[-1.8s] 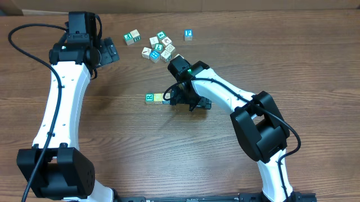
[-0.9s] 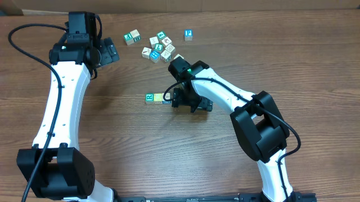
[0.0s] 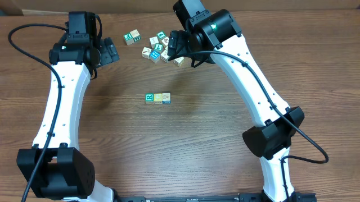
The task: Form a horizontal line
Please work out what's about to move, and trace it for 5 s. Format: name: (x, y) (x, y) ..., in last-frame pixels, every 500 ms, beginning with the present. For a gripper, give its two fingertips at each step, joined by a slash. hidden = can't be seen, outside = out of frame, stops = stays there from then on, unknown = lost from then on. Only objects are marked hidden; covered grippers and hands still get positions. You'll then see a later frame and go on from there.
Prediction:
robot's right gripper: (174, 51)/(202, 55) (174, 51)/(203, 56) (175, 52)/(203, 56) (175, 53)/(204, 57) (175, 53)/(204, 57) (176, 53)/(204, 57) (175, 53)/(203, 57) (172, 55)/(200, 59) (169, 52)/(197, 56) (171, 47)/(196, 51) (172, 39)/(197, 43)

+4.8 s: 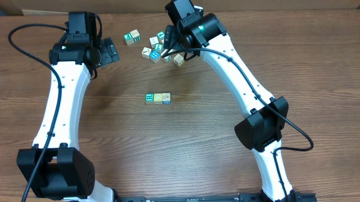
robot's right gripper: (171, 41)/(195, 45) (174, 40)/(195, 44) (174, 49)/(190, 52) (176, 52)/(191, 56) (176, 56)/(192, 61) (177, 58)/(193, 63) (180, 64)/(196, 68) (179, 67)/(196, 69) (178, 67)/(195, 69) (178, 67)/(196, 69) (176, 65)/(195, 66)

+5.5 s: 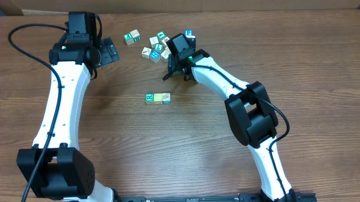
wooden letter block with yellow face: hidden hidden hidden hidden hidden hidden (193, 81) (193, 85) (191, 84) (180, 78) (176, 75)
robot's right gripper: (175, 63)/(194, 64) (174, 64)/(193, 63) (174, 61)/(189, 61) (179, 58)/(191, 59) (185, 62)/(191, 62) (190, 65)/(196, 65) (191, 78)/(198, 78) stops

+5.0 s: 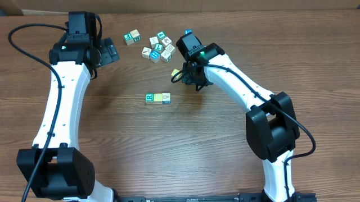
robot's right gripper: (191, 80)/(199, 80) (192, 79)/(199, 79) (191, 79)/(200, 79) (191, 78)/(200, 79) (183, 73)/(201, 74) (175, 63)/(196, 68) (177, 56)/(197, 63) (173, 59)/(191, 65) (174, 73)/(183, 76) (184, 80)/(190, 82) (192, 93)/(198, 94)

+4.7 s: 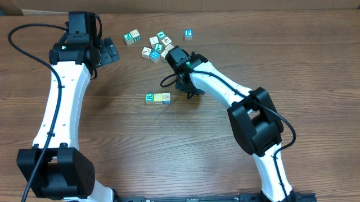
robot's right gripper: (190, 87)/(195, 88) (191, 93)/(198, 95) (184, 93)/(204, 96) (188, 84)/(212, 88) (197, 78)/(222, 83) stops

